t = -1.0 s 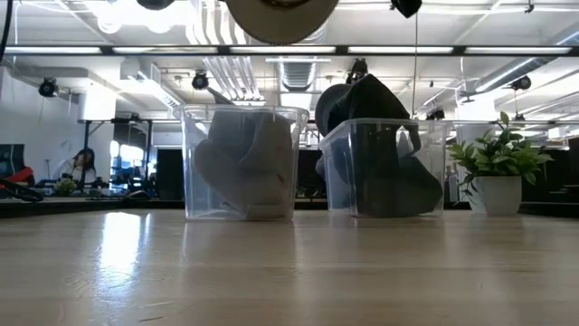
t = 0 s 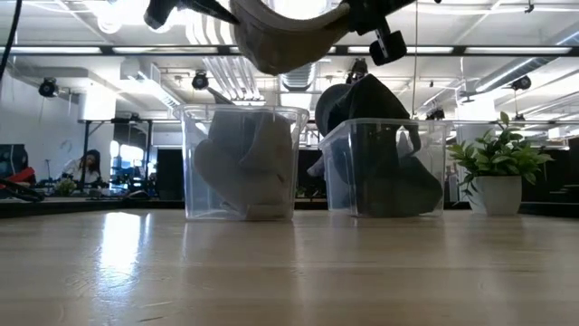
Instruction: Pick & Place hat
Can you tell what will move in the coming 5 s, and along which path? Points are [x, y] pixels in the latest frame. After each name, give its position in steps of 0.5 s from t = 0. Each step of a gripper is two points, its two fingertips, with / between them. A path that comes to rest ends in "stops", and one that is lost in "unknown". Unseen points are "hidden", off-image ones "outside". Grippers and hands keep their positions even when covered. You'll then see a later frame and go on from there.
beige baseball cap: [288, 34] [274, 31] [258, 42] [257, 29] [281, 57] [254, 78] [263, 105] [271, 132] [268, 126] [261, 133] [261, 134]
clear plastic bin: [242, 162] [242, 162] [242, 162] [242, 162] [242, 162] [244, 162] [256, 161] [269, 160] stops
light grey cap: [245, 163] [245, 163] [245, 163] [245, 163] [245, 164] [245, 169] [256, 174] [266, 178] stops
robot's left gripper: outside/[235, 15] [253, 8]/[246, 22] [249, 17]/[248, 18] outside [250, 2]/[250, 1] [227, 40]/[228, 40] [261, 110]/[262, 110] [274, 119]/[276, 117] [245, 72]/[260, 52] outside outside
robot's right gripper: [325, 24]/[325, 24] [306, 9]/[307, 11] [316, 16]/[321, 30] [357, 8]/[367, 28] [363, 7]/[372, 26] [364, 8]/[374, 27] [365, 9]/[375, 29] [371, 16]/[381, 35] [372, 10]/[381, 30] outside [470, 9]/[466, 33]

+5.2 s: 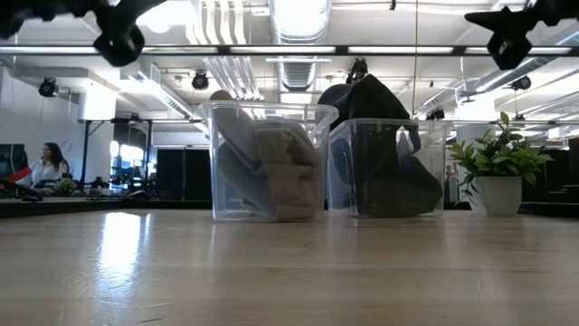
robot's left gripper: outside outside [122, 15]/outside [127, 57]/[102, 27] [150, 88]/[141, 76] [148, 85]/[133, 72] stops
robot's right gripper: outside/[465, 14] [482, 42]/[470, 65] [472, 96]/[466, 113] [472, 98]/[466, 115] [472, 99]/[466, 115] [472, 99]/[466, 115] [472, 99]/[466, 115] [483, 60]/[468, 80] [481, 63]/[462, 78] stops

